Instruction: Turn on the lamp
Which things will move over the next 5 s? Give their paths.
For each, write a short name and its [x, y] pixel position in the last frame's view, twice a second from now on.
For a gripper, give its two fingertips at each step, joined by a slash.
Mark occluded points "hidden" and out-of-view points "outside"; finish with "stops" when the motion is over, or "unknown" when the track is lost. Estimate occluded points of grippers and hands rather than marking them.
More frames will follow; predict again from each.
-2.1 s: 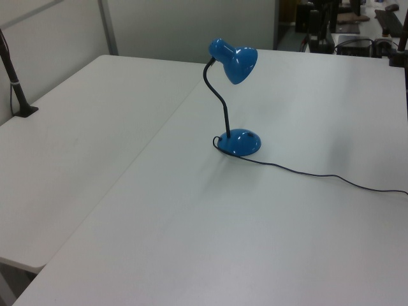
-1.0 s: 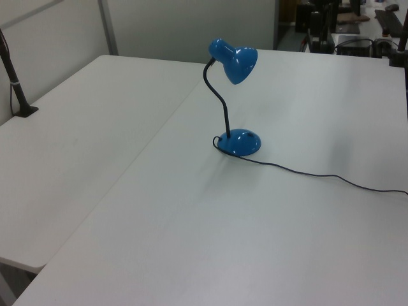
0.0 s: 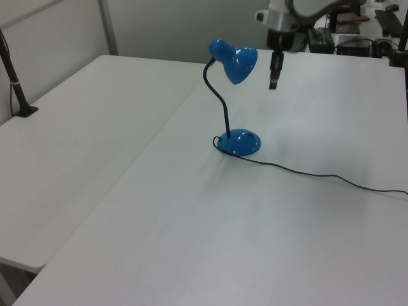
gripper: [272, 90]/[272, 90] [253, 112]/[253, 112] [251, 119]/[251, 119] [261, 116]/[261, 116] [272, 109]/[272, 109] [266, 115]/[266, 115] [259, 131]/[259, 131] [246, 130]/[246, 130] [241, 132]/[241, 132] [240, 128]/[240, 128] [246, 126]/[246, 126]

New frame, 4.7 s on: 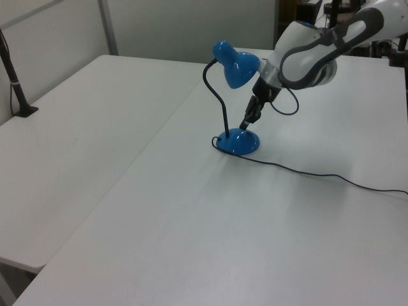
blue desk lamp: [232, 98] [232, 98] [232, 98] [232, 98] [229, 98] [224, 98] stops
gripper: [242, 128]/[242, 128] [247, 127]/[247, 127] [249, 130]/[249, 131] [250, 133]/[250, 133] [246, 132]/[246, 132] [241, 132]/[241, 132] [241, 131]/[241, 131] [247, 121]/[247, 121] [244, 125]/[244, 125] [237, 129]/[237, 129] [235, 128]/[235, 129]

